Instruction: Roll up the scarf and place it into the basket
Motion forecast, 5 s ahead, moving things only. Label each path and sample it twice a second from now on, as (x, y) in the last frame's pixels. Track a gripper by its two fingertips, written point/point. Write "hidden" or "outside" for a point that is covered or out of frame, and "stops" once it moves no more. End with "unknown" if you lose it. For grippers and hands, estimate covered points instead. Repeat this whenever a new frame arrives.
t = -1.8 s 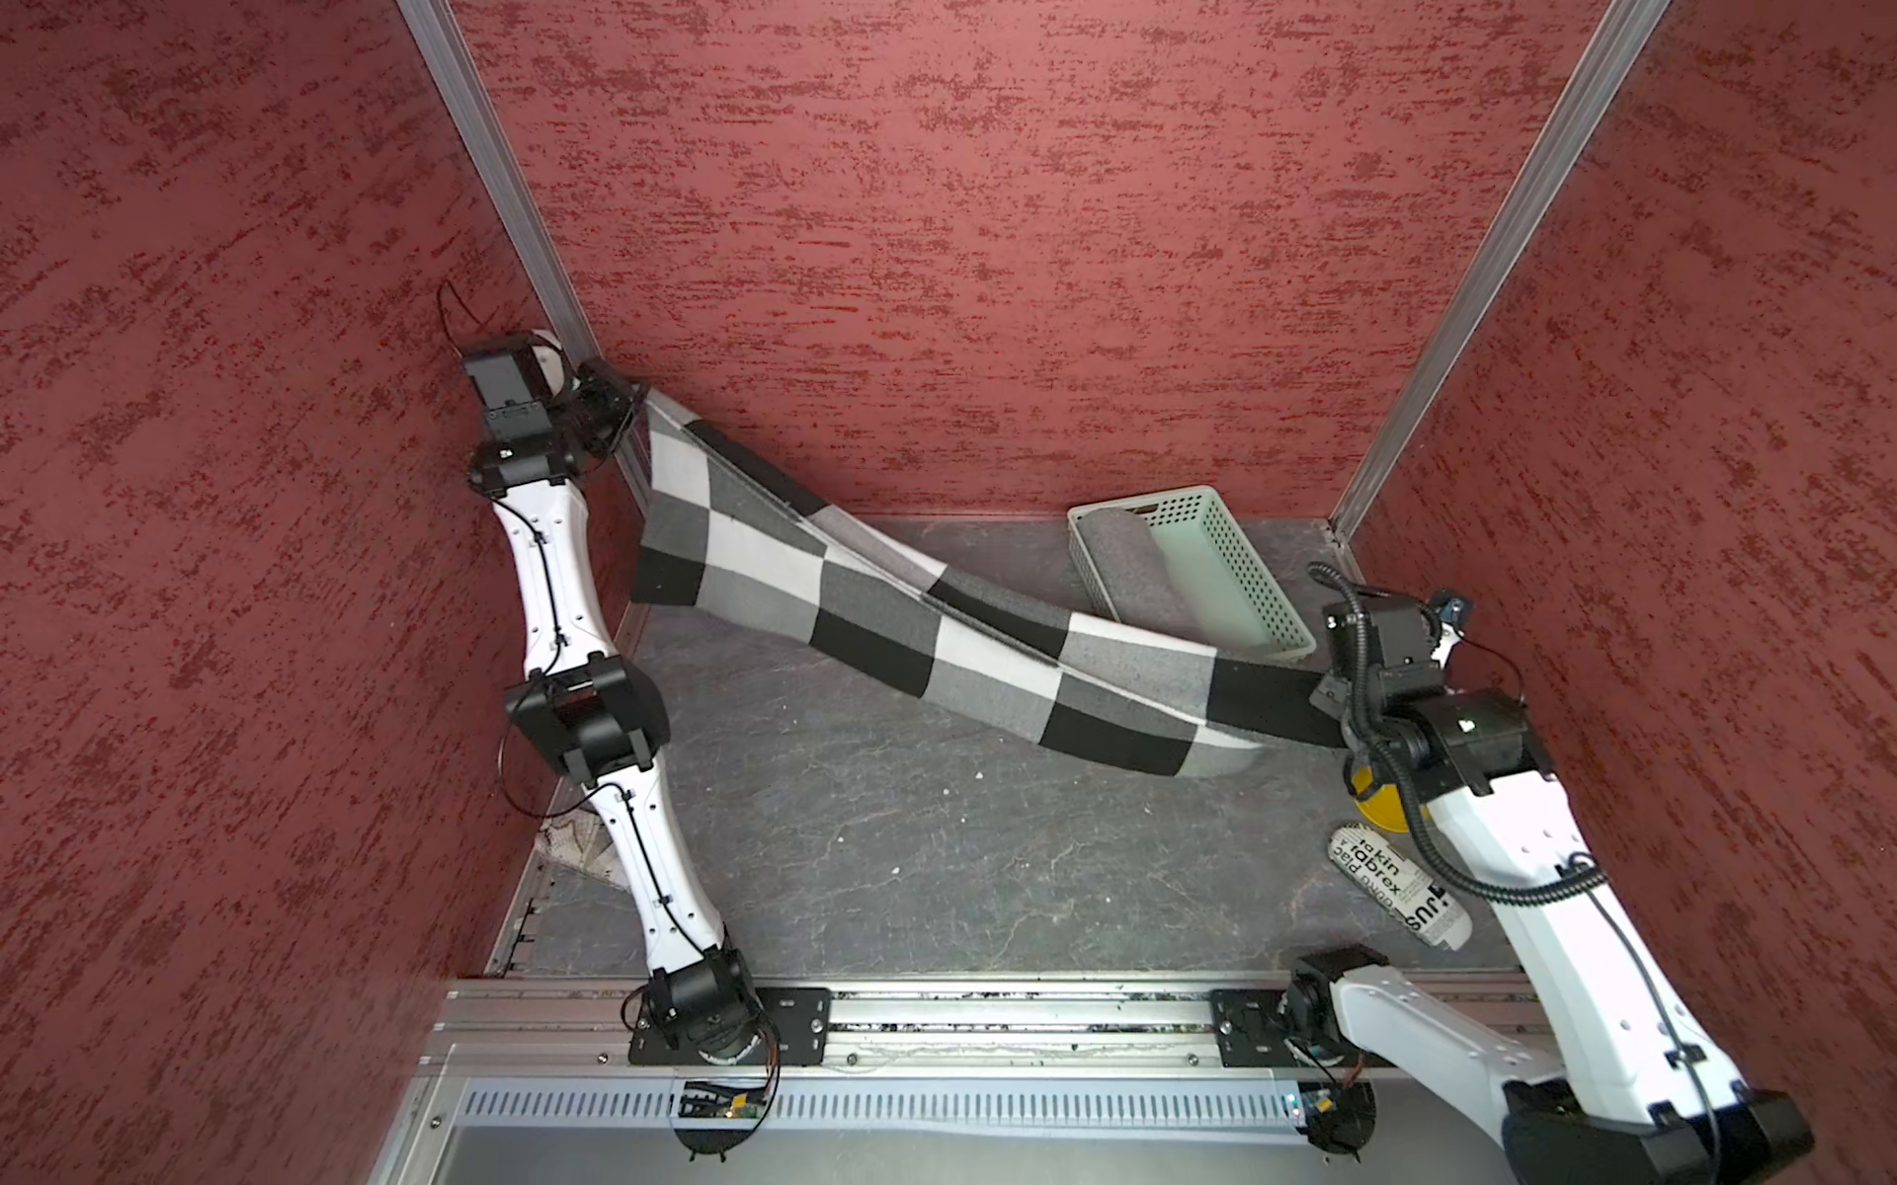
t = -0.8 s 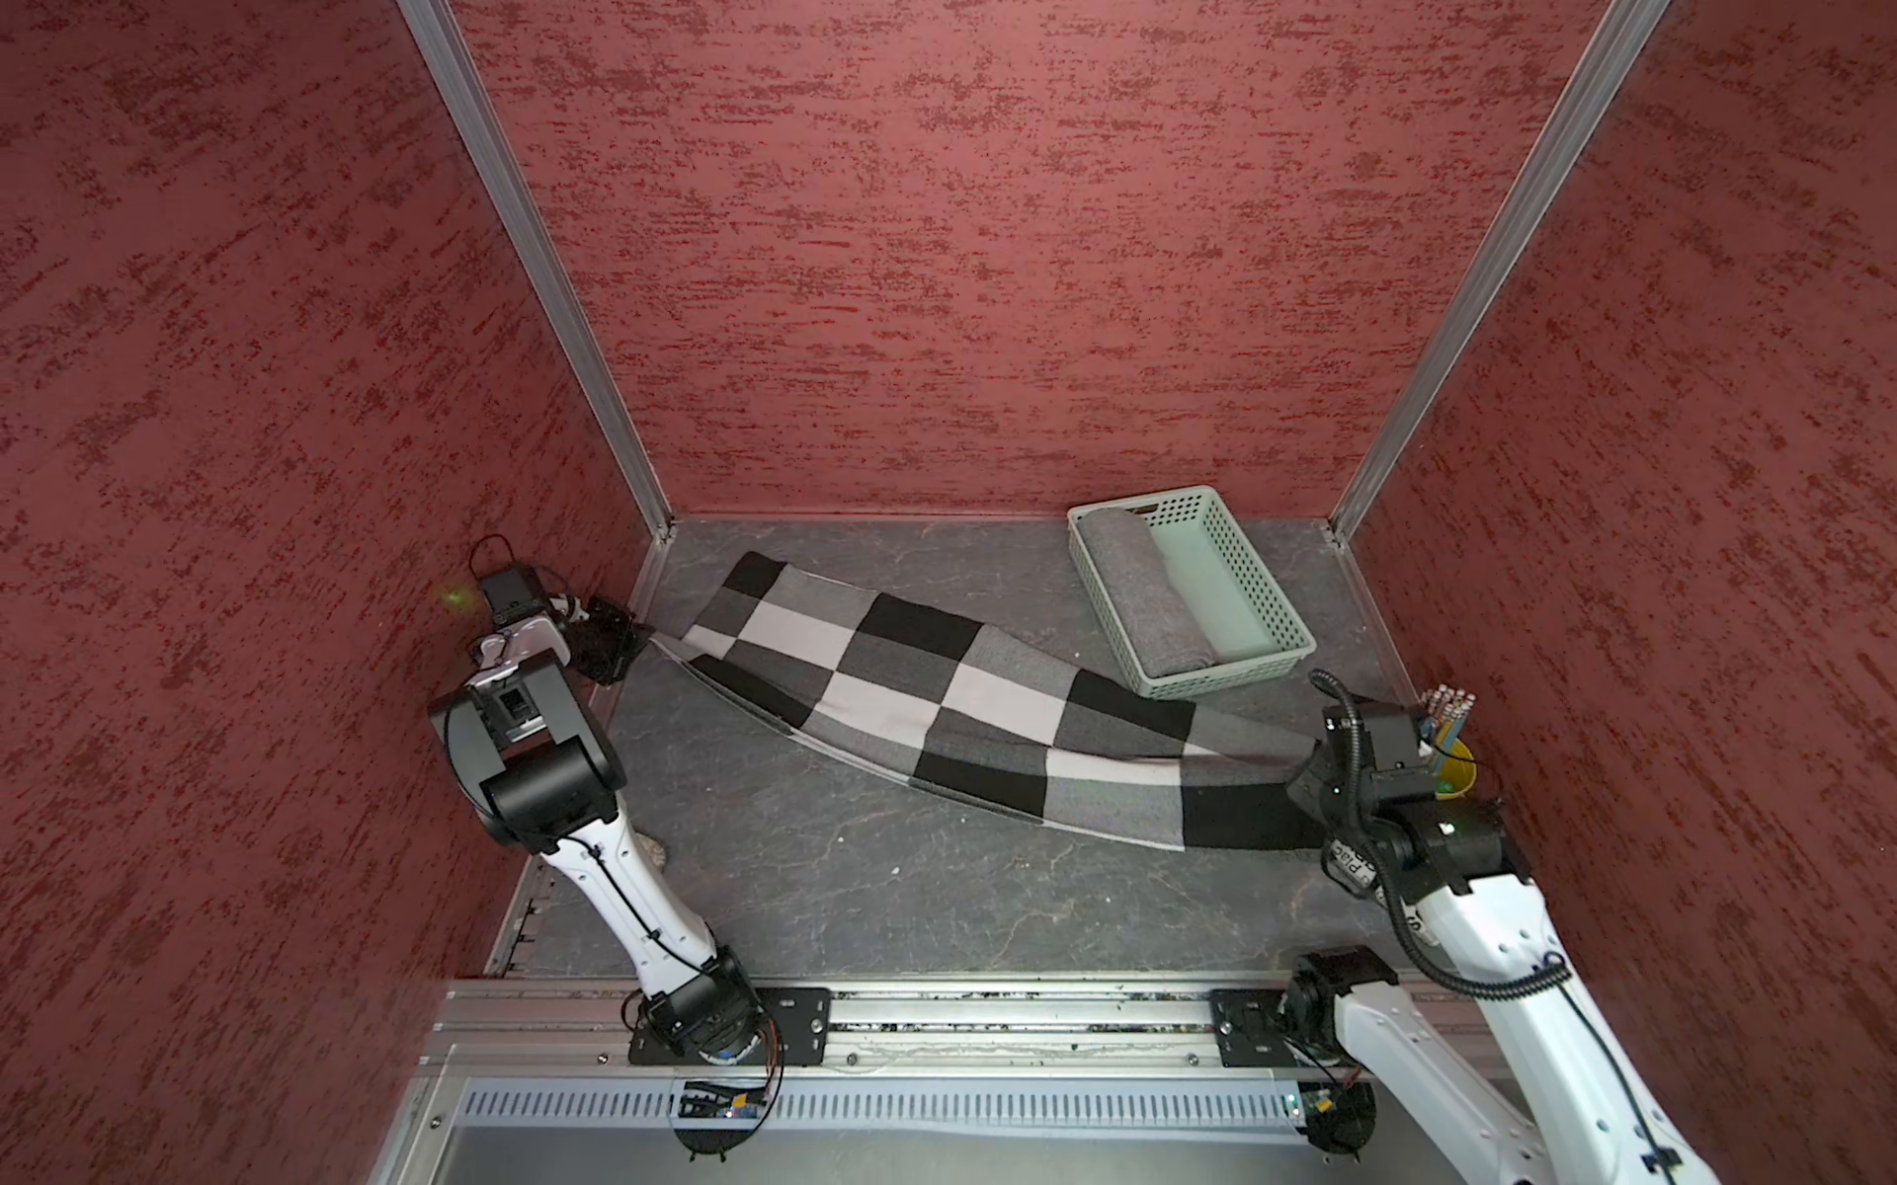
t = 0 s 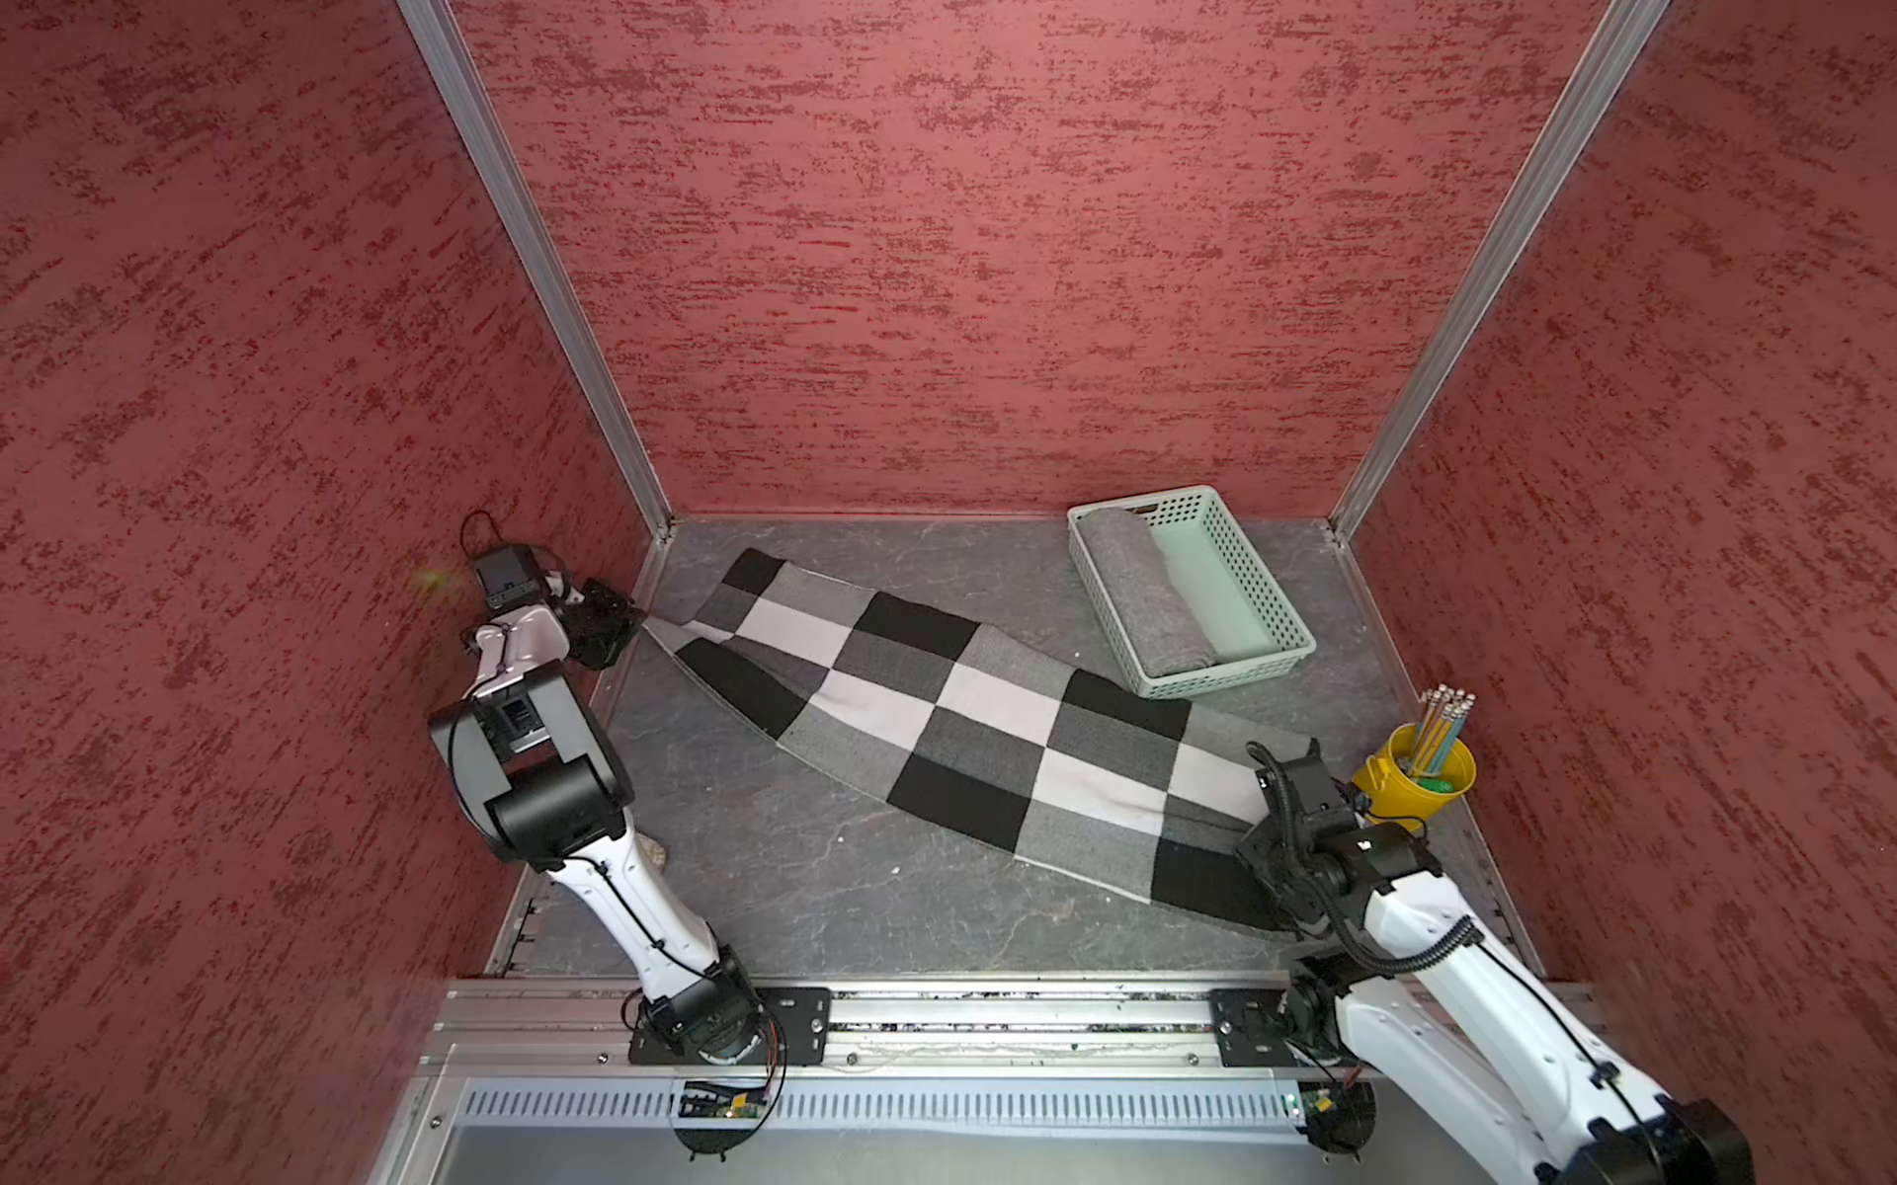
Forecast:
black and white checkered scarf: (990, 735) (1024, 752) (1062, 766) (1054, 762) (1001, 752) (997, 750) (1001, 753) (1009, 759) (1016, 765) (1042, 783) (1063, 793)
robot's left gripper: (644, 615)/(645, 613) (806, 532)/(807, 530) (1028, 693)/(1030, 692) (946, 752)/(947, 751) (844, 693)/(846, 692) (855, 693)/(856, 692) (869, 696)/(871, 694) (867, 679)/(869, 678) (875, 633)/(877, 632) (1003, 740)/(1005, 740) (1063, 823)/(1065, 824)
robot's right gripper: (1248, 847)/(1280, 879) (1219, 716)/(1277, 753) (1189, 676)/(1234, 697) (1097, 727)/(1137, 737) (1027, 714)/(1061, 723) (1001, 597)/(1033, 607) (992, 602)/(1015, 609) (1011, 577)/(1011, 577) (1059, 541)/(1059, 541) (1155, 653)/(1155, 653) (1198, 711)/(1199, 712)

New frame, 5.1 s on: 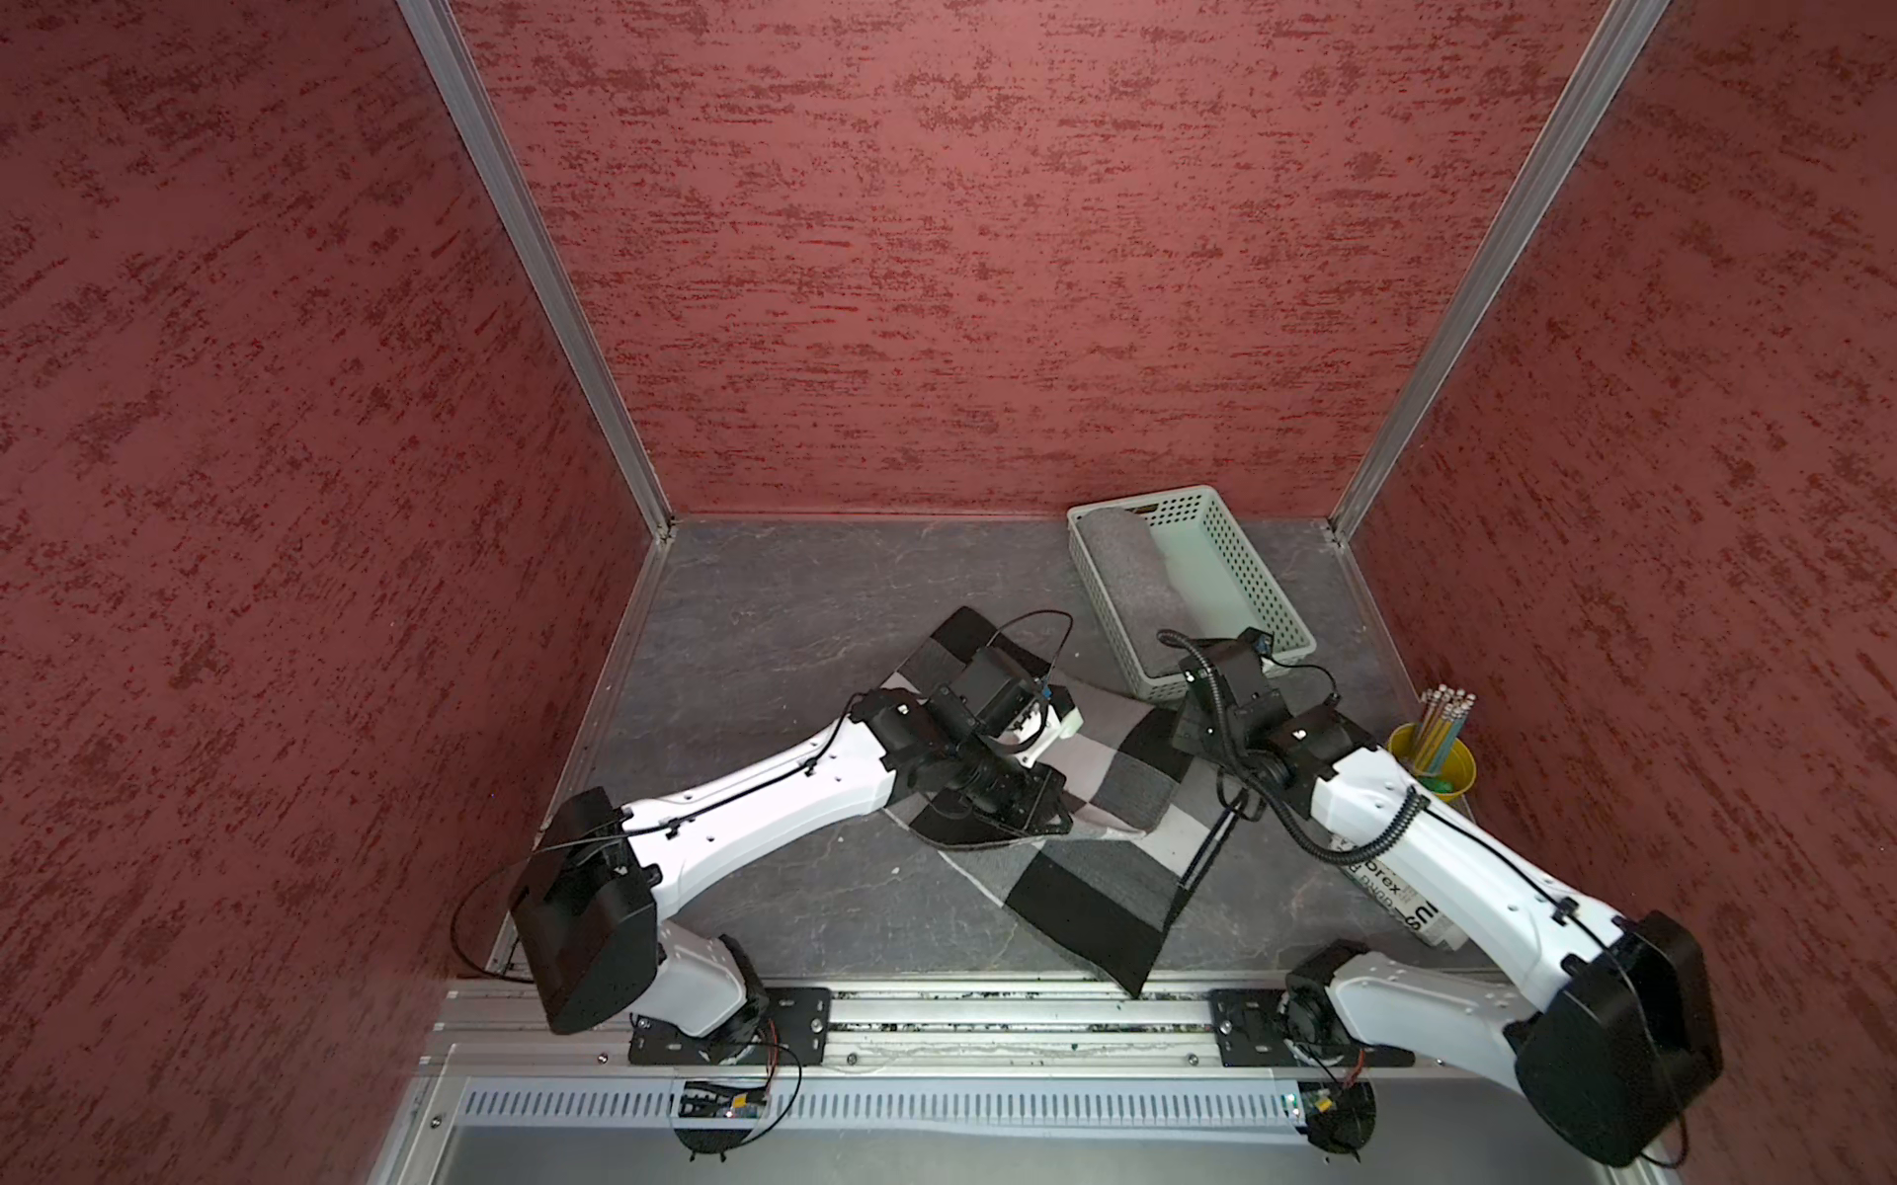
black and white checkered scarf: (1067, 794) (1046, 788) (1066, 800) (1098, 819) (1083, 807) (1039, 770) (996, 735) stops
robot's left gripper: (1066, 829)/(1069, 830) (1093, 884)/(1095, 885) (1107, 843)/(1109, 844) (1126, 879)/(1134, 883) (1028, 775)/(1064, 773) (924, 662)/(940, 650) (942, 643)/(967, 638) (1007, 866)/(1038, 896) (961, 865)/(991, 893) (974, 849)/(976, 850) (1022, 811)/(1023, 813)
robot's right gripper: (1203, 721)/(1204, 721) (1219, 778)/(1220, 779) (1233, 720)/(1233, 721) (1277, 813)/(1278, 813) (1249, 824)/(1250, 824) (1193, 770)/(1193, 770) (1139, 726)/(1140, 727) (1139, 716)/(1140, 716) (1140, 713)/(1140, 714) (1137, 699)/(1137, 700) (1172, 658)/(1173, 658)

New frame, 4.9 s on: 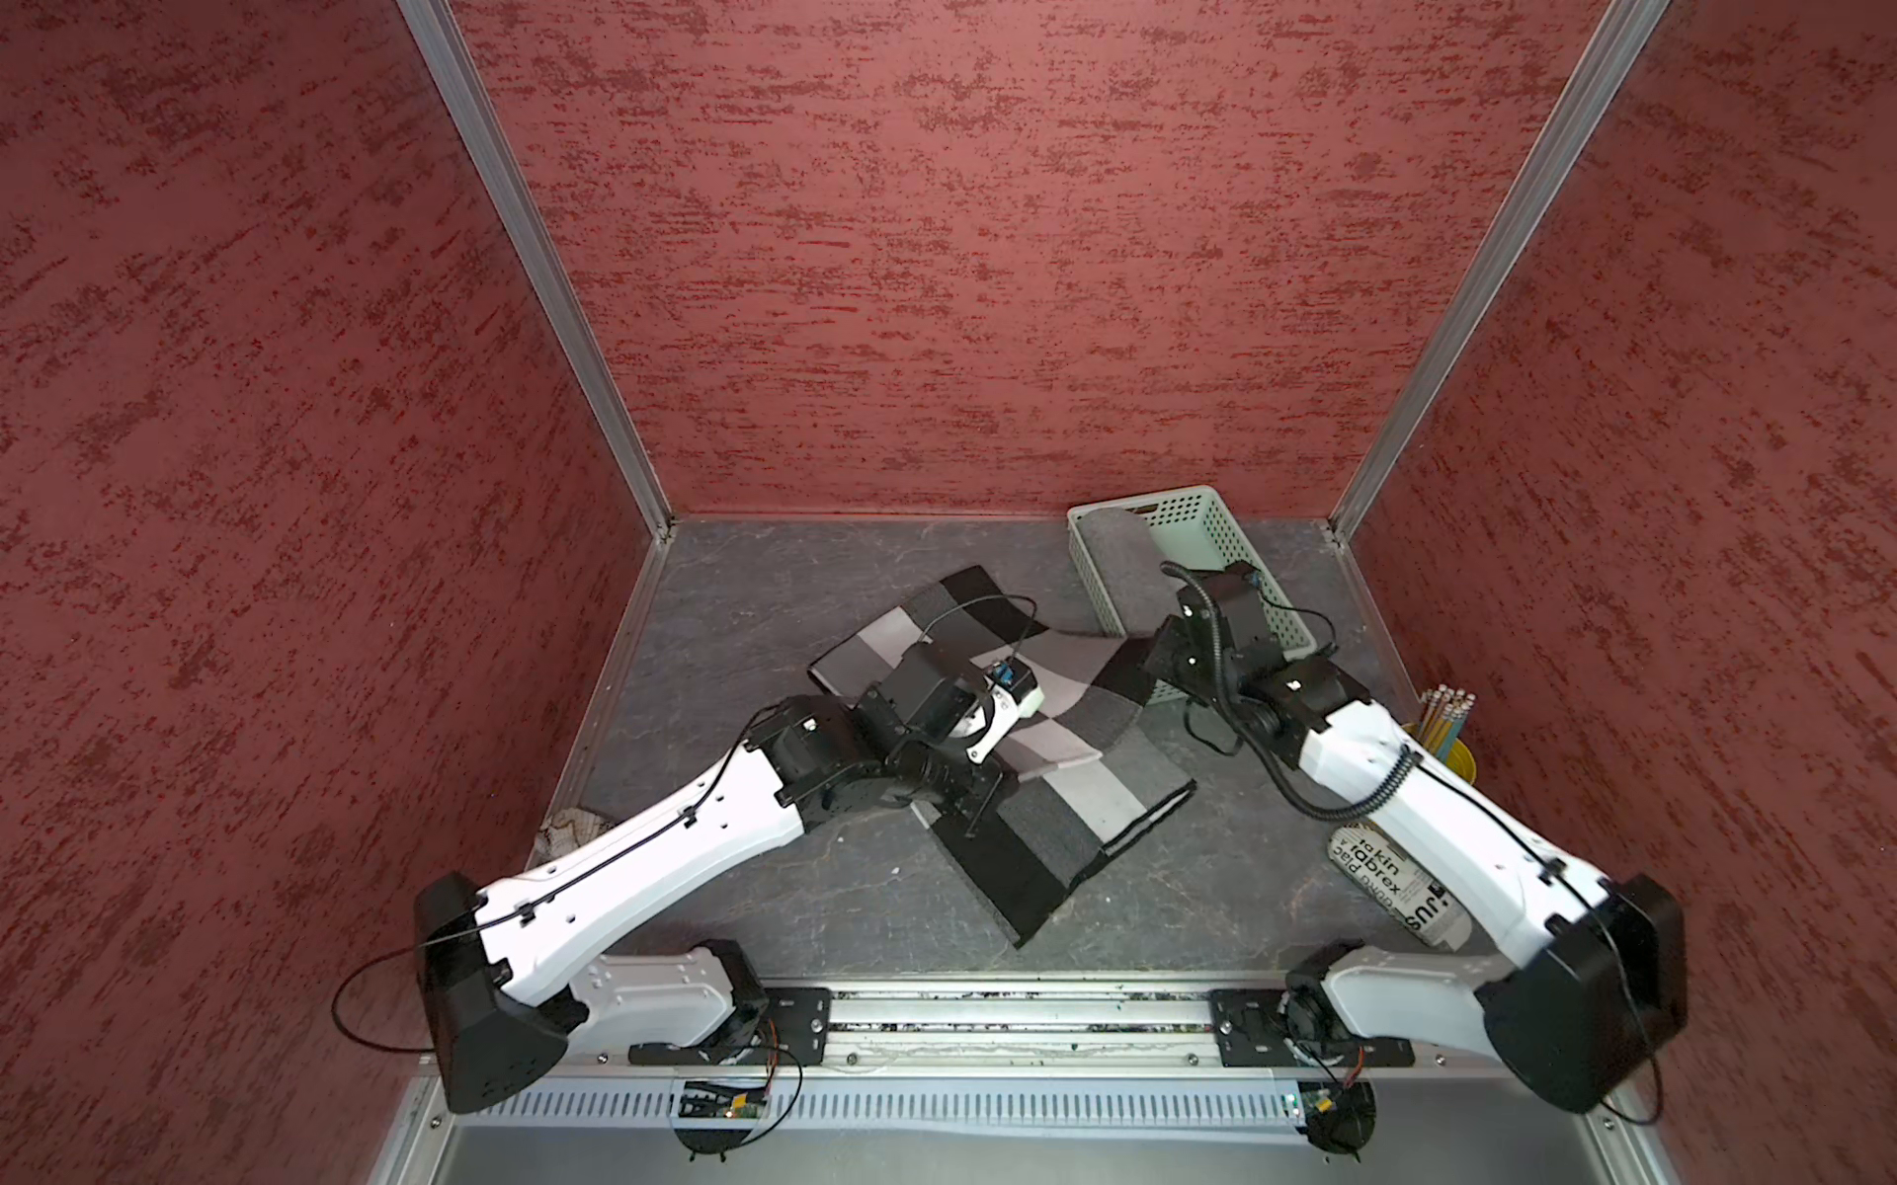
black and white checkered scarf: (1011, 738) (1005, 750) (1005, 750) (999, 750) (974, 736) (949, 722) stops
robot's left gripper: (1014, 789)/(1015, 790) (1028, 912)/(1029, 912) (1006, 842)/(1038, 853) (848, 625)/(896, 614) (852, 668)/(873, 662) (807, 764)/(809, 762) (900, 833)/(911, 825) (799, 783)/(831, 746) (793, 780)/(812, 753) (803, 771)/(804, 769) (774, 743)/(776, 741)
robot's right gripper: (1161, 644)/(1161, 644) (1197, 778)/(1197, 778) (1181, 764)/(1210, 779) (1122, 780)/(1145, 788) (1086, 775)/(1109, 781) (1025, 681)/(1051, 681) (1004, 591)/(1035, 588) (1012, 623)/(1052, 611) (903, 858)/(935, 823) (908, 886)/(936, 850) (903, 885)/(905, 882)

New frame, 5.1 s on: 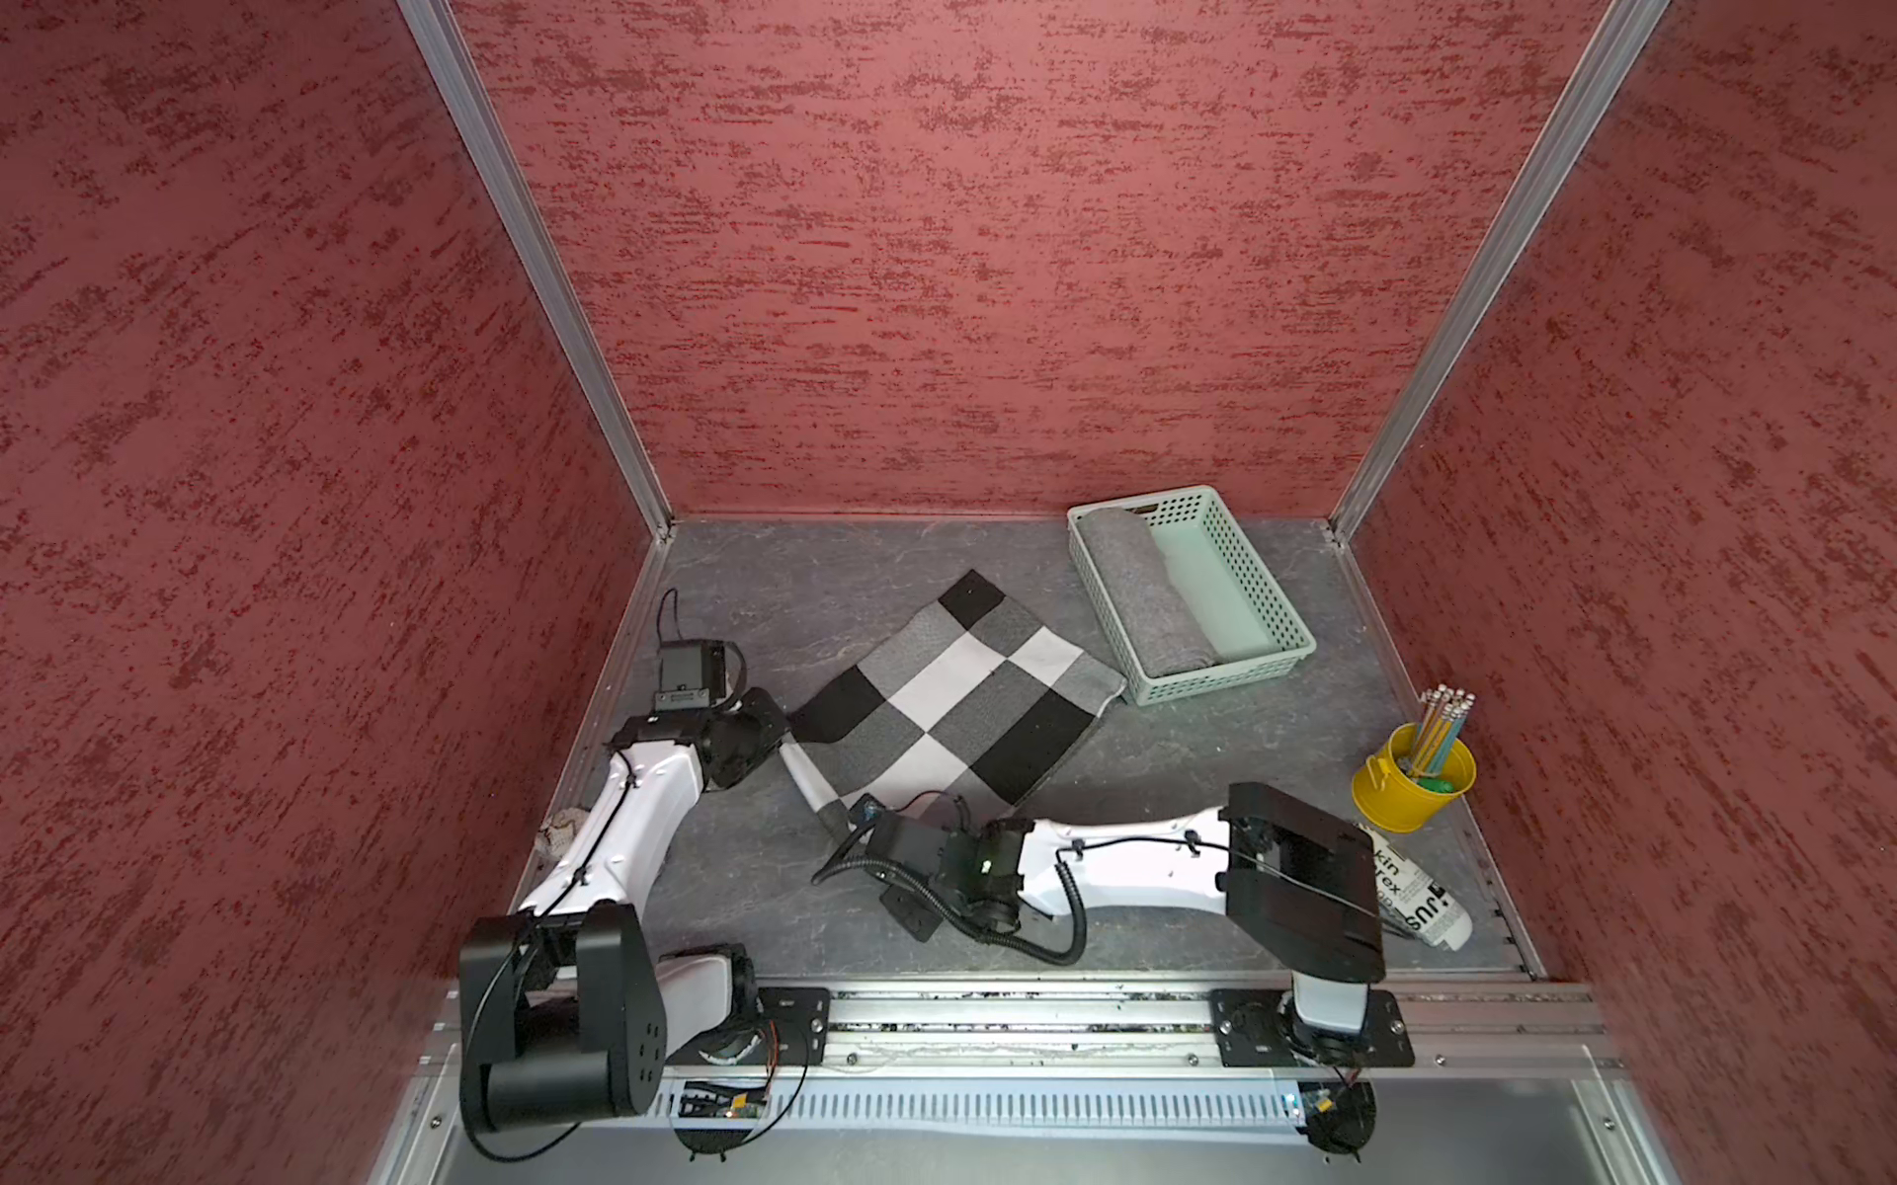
black and white checkered scarf: (952, 723) (966, 711) (969, 702) (969, 700) (969, 701) (968, 704) (967, 701) (969, 697) (980, 696) stops
robot's left gripper: (777, 734)/(778, 733) (828, 701)/(830, 699) (843, 688)/(866, 675) (792, 679)/(823, 656) (836, 720)/(847, 709) (823, 697)/(826, 695) (851, 674)/(867, 669) (867, 641)/(883, 631) (922, 693)/(923, 692) (926, 682)/(927, 682) (921, 682)/(929, 675)
robot's right gripper: (900, 882)/(902, 880) (933, 846)/(941, 841) (948, 815)/(980, 795) (899, 841)/(929, 808) (922, 850)/(943, 824) (909, 851)/(912, 849) (945, 814)/(947, 813) (956, 807)/(963, 807) (970, 792)/(997, 789) (891, 787)/(925, 762) (938, 795)/(965, 764)

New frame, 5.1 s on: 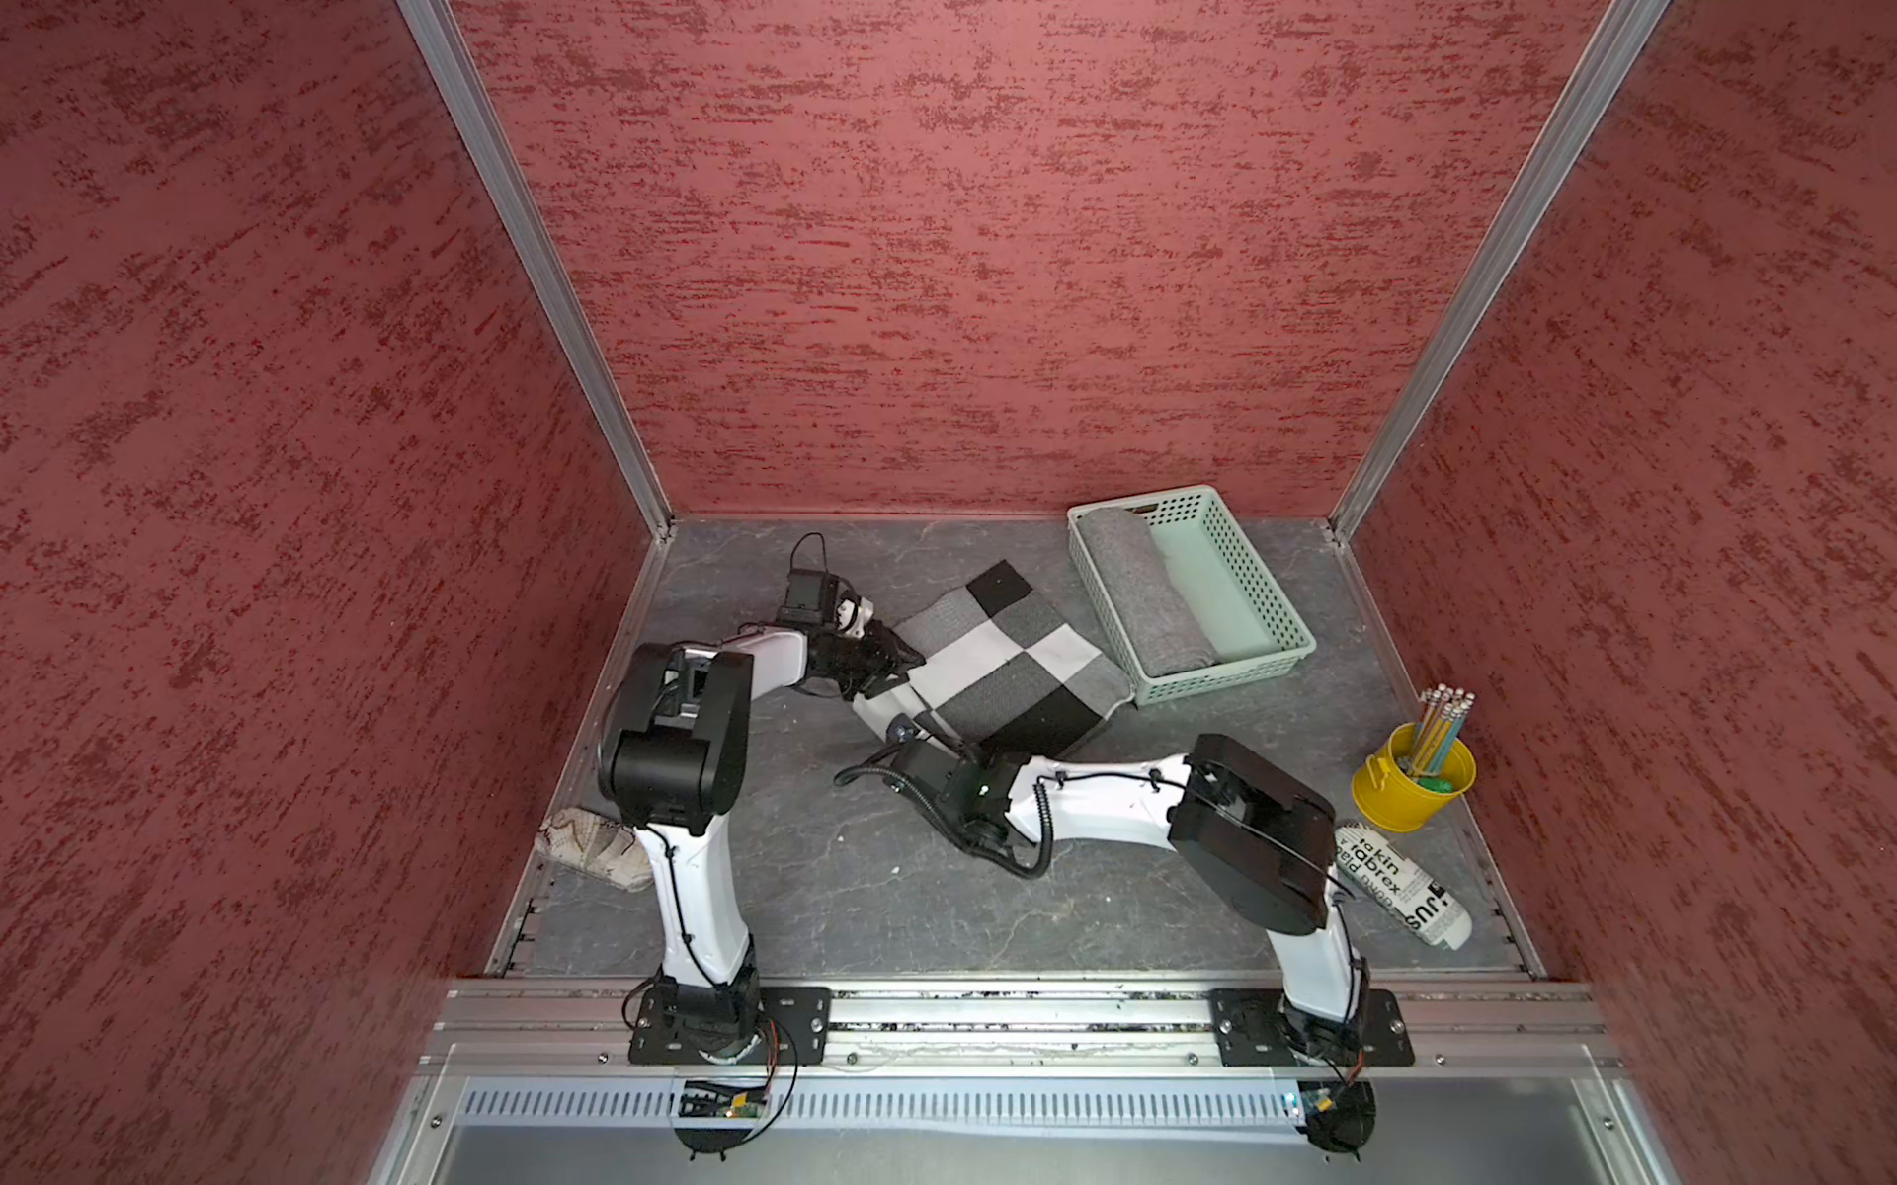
black and white checkered scarf: (987, 681) (975, 693) (981, 719) (994, 724) (999, 720) (997, 720) (991, 728) (984, 736) (1000, 740) (1029, 744) (1034, 744)
robot's left gripper: (908, 675)/(923, 660) (837, 644)/(864, 626) (849, 772)/(886, 747) (896, 737)/(904, 732) (889, 724)/(893, 723) (883, 734)/(887, 733) (884, 711)/(911, 702) (916, 697)/(936, 689) (878, 632)/(914, 640) (902, 656)/(933, 664) (936, 714)/(937, 714)
robot's right gripper: (948, 786)/(966, 767) (946, 810)/(951, 808) (942, 823)/(945, 825) (945, 821)/(961, 826) (968, 802)/(1020, 786) (928, 821)/(978, 781) (950, 817)/(954, 815) (972, 820)/(975, 821) (1015, 821)/(1018, 822) (1043, 830)/(1045, 831) (1041, 826)/(1050, 832)

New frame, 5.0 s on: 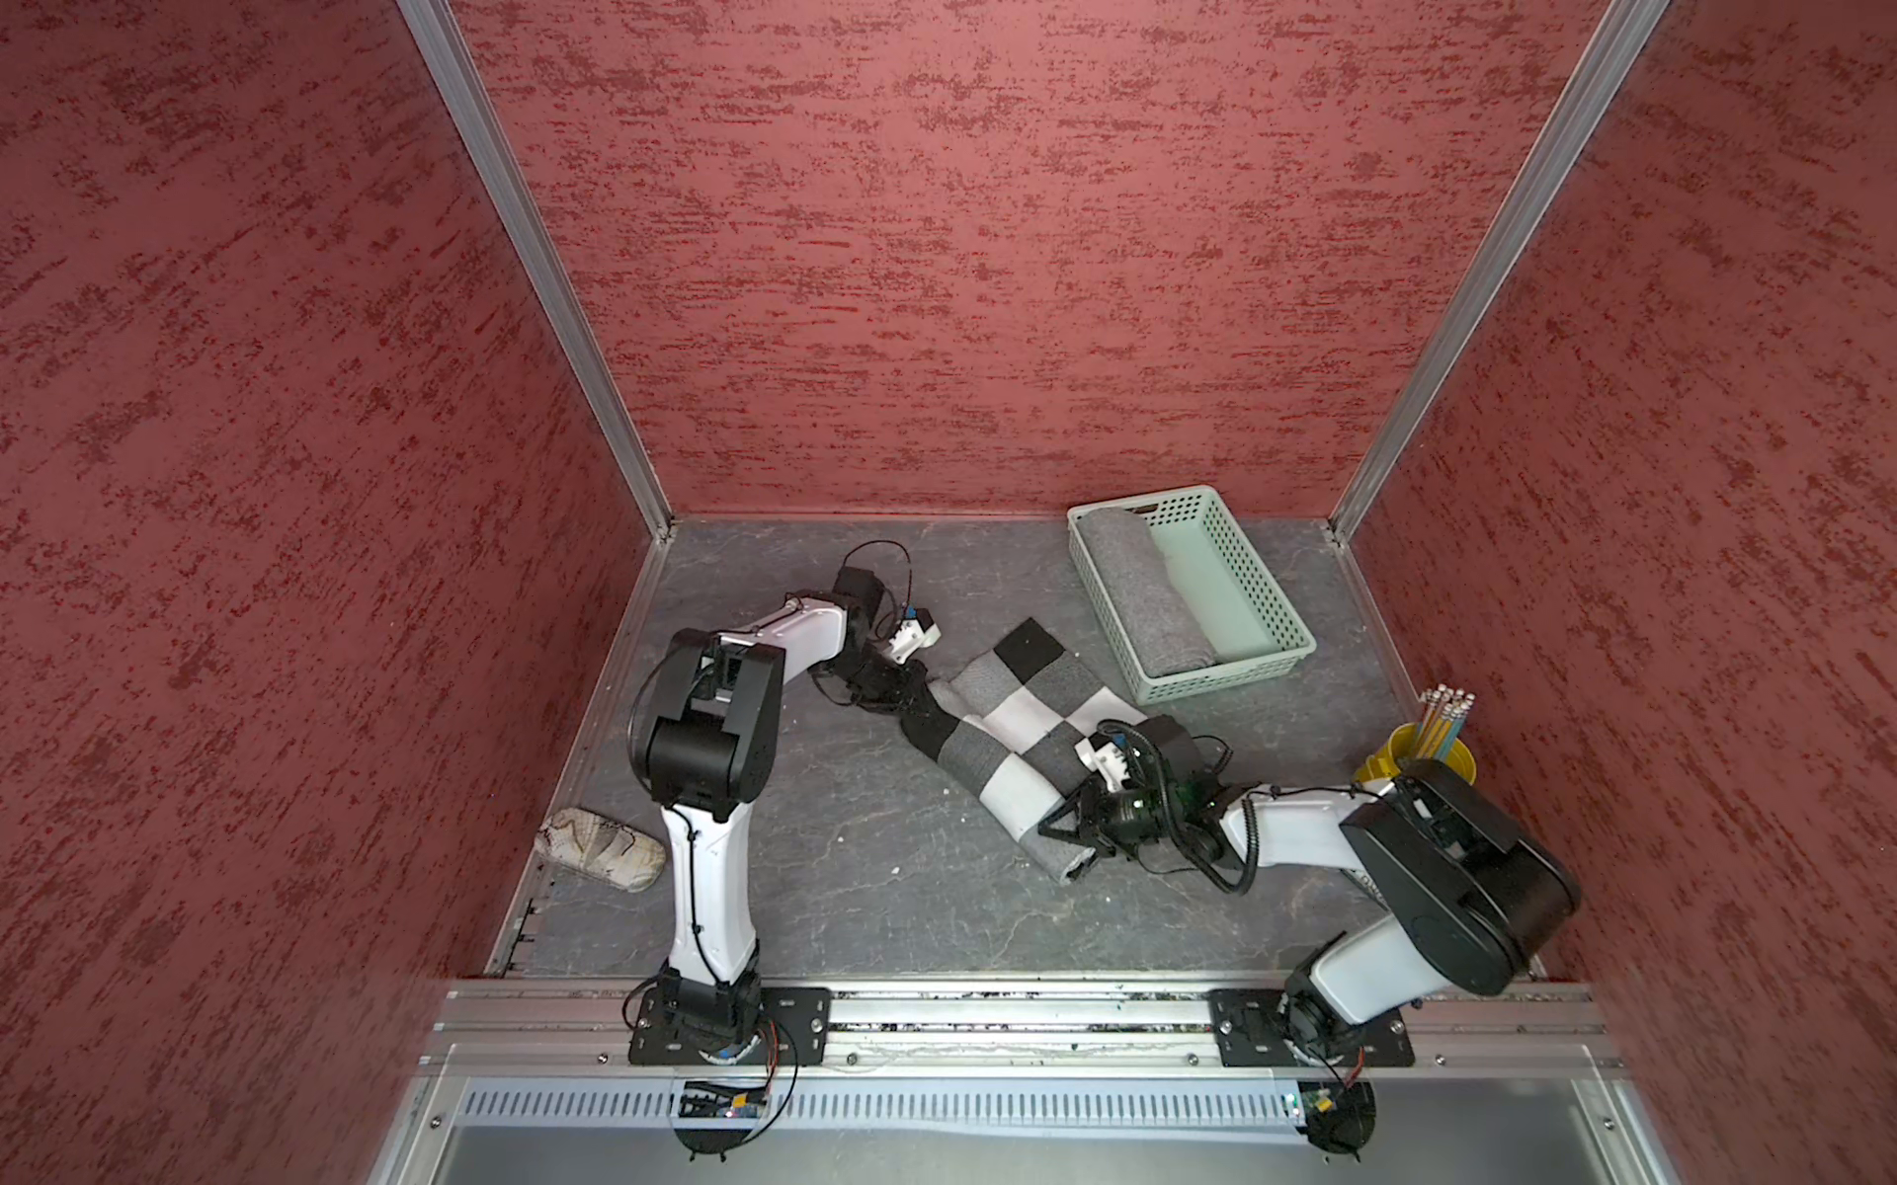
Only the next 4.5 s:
black and white checkered scarf: (1034, 744) (1042, 735) (1049, 730) (1048, 724) (1034, 744) (1031, 761) (1025, 769) (995, 748) (984, 730) (987, 721)
robot's left gripper: (931, 715)/(936, 715) (943, 707)/(946, 707) (943, 706)/(946, 706) (934, 702)/(957, 701) (876, 650)/(923, 639) (959, 750)/(1007, 731) (966, 729)/(971, 728) (915, 698)/(921, 698) (920, 680)/(926, 681) (919, 682)/(939, 686)
robot's right gripper: (1041, 828)/(1047, 832) (1078, 753)/(1123, 753) (1011, 827)/(1048, 784) (1038, 812)/(1051, 796) (1012, 813)/(1019, 812) (1008, 828)/(1013, 830) (969, 801)/(984, 808) (1022, 772)/(1059, 773) (948, 794)/(997, 759) (938, 784)/(974, 749)

